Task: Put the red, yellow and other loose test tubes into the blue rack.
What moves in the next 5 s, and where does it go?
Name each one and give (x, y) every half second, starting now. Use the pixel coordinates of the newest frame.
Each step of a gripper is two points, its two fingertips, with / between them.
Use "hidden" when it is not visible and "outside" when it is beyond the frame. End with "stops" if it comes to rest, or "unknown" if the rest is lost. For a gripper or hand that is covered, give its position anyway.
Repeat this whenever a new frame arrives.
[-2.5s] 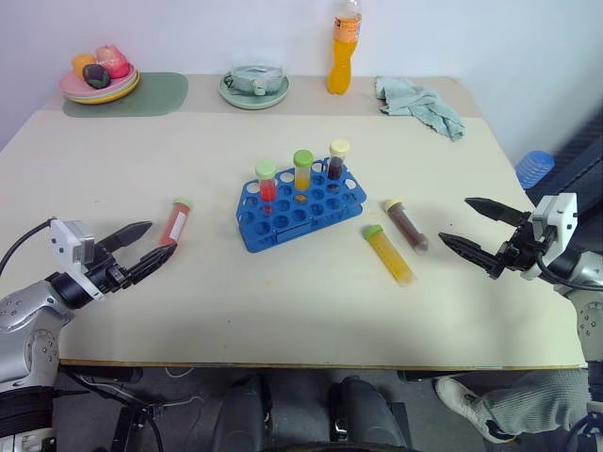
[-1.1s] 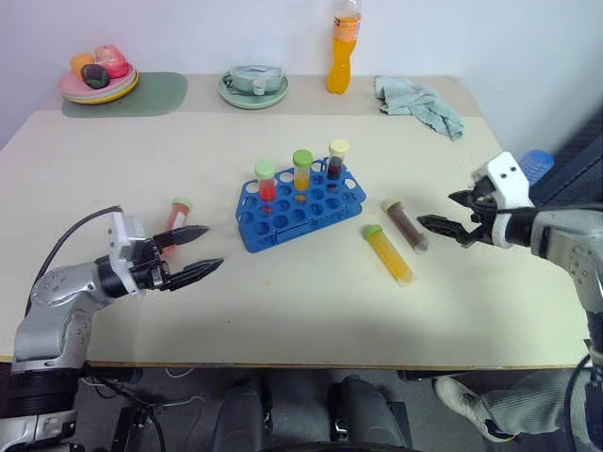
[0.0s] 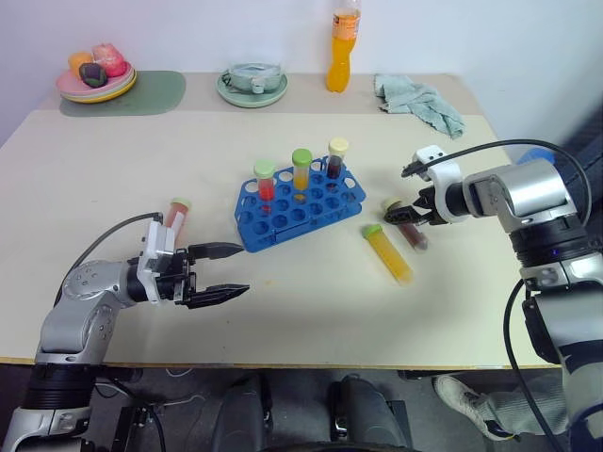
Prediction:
dark brown test tube with cream cap: (405, 225) (405, 225) (405, 225) (404, 225) (402, 225) (402, 224) (358, 171) (353, 157) (352, 166) (350, 171) (346, 176)
yellow test tube with green cap: (388, 254) (388, 254) (388, 254) (388, 254) (388, 254) (388, 254) (388, 254) (388, 254) (386, 253) (380, 254) (374, 256)
left gripper: (244, 248)/(250, 287) (245, 251)/(250, 291) (243, 254)/(249, 292) (242, 253)/(248, 292) (241, 253)/(248, 292) (242, 250)/(249, 289) (244, 242)/(253, 278) (240, 241)/(250, 276) (239, 240)/(250, 274) (238, 237)/(250, 273) (236, 235)/(248, 271)
right gripper: (384, 218)/(413, 203) (382, 217)/(410, 204) (380, 220)/(407, 206) (379, 220)/(403, 207) (380, 218)/(397, 209) (383, 218)/(397, 208) (342, 158)/(361, 145) (343, 140)/(364, 133) (343, 148)/(364, 144) (341, 156)/(363, 153) (337, 165)/(360, 161)

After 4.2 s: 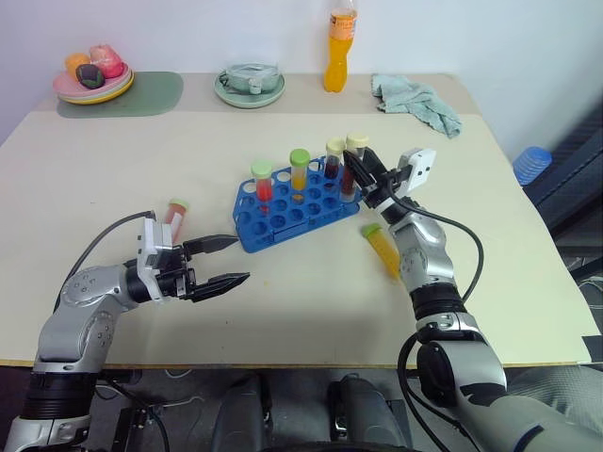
dark brown test tube with cream cap: (351, 169) (348, 173) (346, 180) (346, 190) stops
yellow test tube with green cap: (384, 253) (378, 255) (372, 256) (376, 254) (388, 250) (392, 249) (392, 248) (392, 248) (392, 247) (390, 246) (361, 234)
right gripper: (343, 151)/(365, 148) (339, 160)/(361, 156) (332, 169)/(357, 162) (321, 175)/(355, 153) (348, 191)/(380, 165) (368, 224)/(396, 200) (372, 239)/(399, 220) (370, 241)/(398, 223) (370, 242)/(392, 229) (369, 239)/(385, 229) (339, 228)/(358, 215)

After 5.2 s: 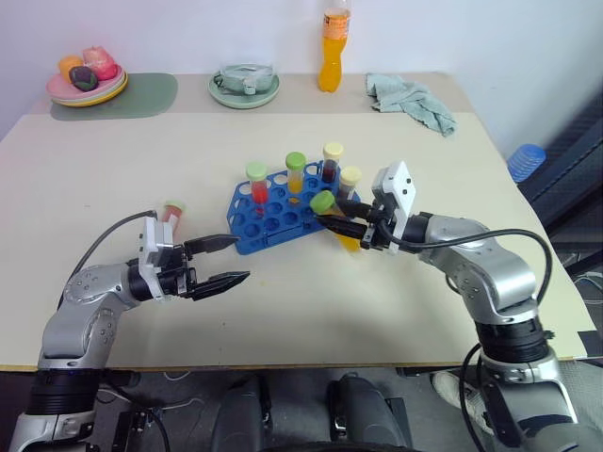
yellow test tube with green cap: (336, 221) (301, 179) (305, 179) (310, 181) (311, 182) (312, 183) (313, 184) (311, 191) (310, 192) (311, 198) (314, 201)
left gripper: (239, 238)/(251, 273) (229, 243)/(240, 277) (223, 240)/(236, 274) (220, 239)/(234, 273) (218, 241)/(232, 274) (218, 240)/(232, 273) (219, 239)/(233, 272) (219, 236)/(233, 268) (220, 236)/(234, 269) (215, 231)/(230, 262) (192, 206)/(212, 227)
right gripper: (314, 218)/(334, 201) (282, 165)/(306, 154) (288, 164)/(312, 156) (294, 167)/(318, 159) (295, 168)/(318, 161) (296, 169)/(319, 163) (297, 170)/(320, 165) (296, 179)/(320, 174) (295, 181)/(319, 175) (297, 195)/(324, 175) (309, 221)/(334, 191)

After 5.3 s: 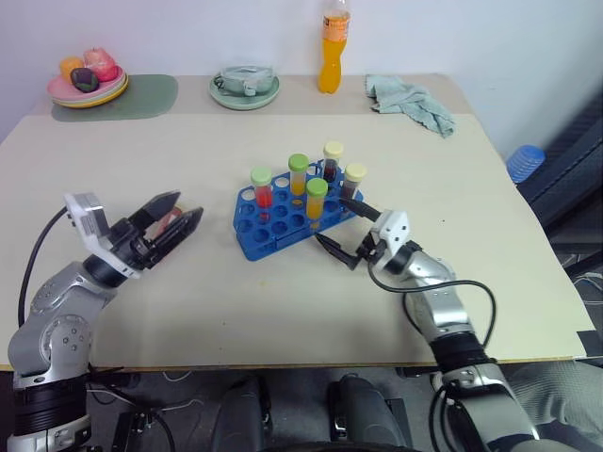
red test tube with white label: (167, 229) (167, 229) (170, 227) (173, 226) (172, 226) (176, 225) (195, 217) (237, 192) (275, 188) (290, 198) (294, 201)
left gripper: (180, 192)/(203, 208) (144, 189)/(178, 190) (147, 185)/(178, 195) (152, 180)/(179, 199) (164, 197)/(183, 213) (175, 210)/(188, 220) (194, 208)/(209, 216) (233, 183)/(250, 194) (269, 178)/(285, 188) (286, 188)/(301, 201) (289, 190)/(304, 204)
right gripper: (315, 234)/(339, 200) (352, 226)/(370, 180) (346, 221)/(362, 172) (340, 218)/(356, 166) (341, 221)/(358, 170) (342, 228)/(359, 178) (344, 243)/(362, 197) (353, 254)/(374, 214) (357, 254)/(384, 216) (358, 256)/(388, 220) (366, 261)/(396, 224)

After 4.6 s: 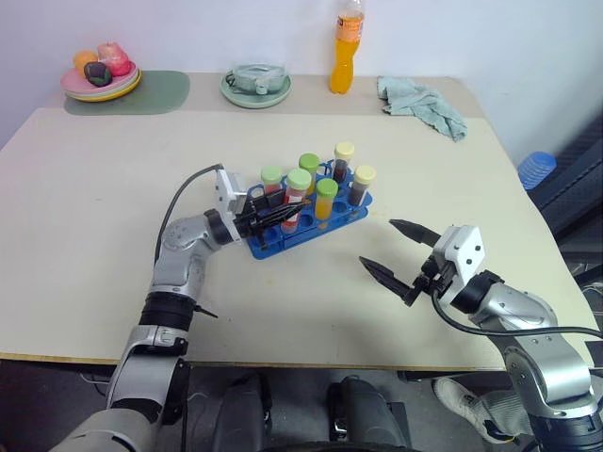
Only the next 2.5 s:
red test tube with white label: (294, 201) (293, 201) (293, 201) (290, 207) (287, 213) (285, 218)
left gripper: (290, 190)/(305, 204) (289, 190)/(304, 204) (288, 191)/(303, 204) (285, 194)/(303, 214) (282, 197)/(302, 225) (278, 197)/(301, 230)
right gripper: (359, 257)/(389, 221) (368, 262)/(399, 225) (375, 266)/(406, 229) stops

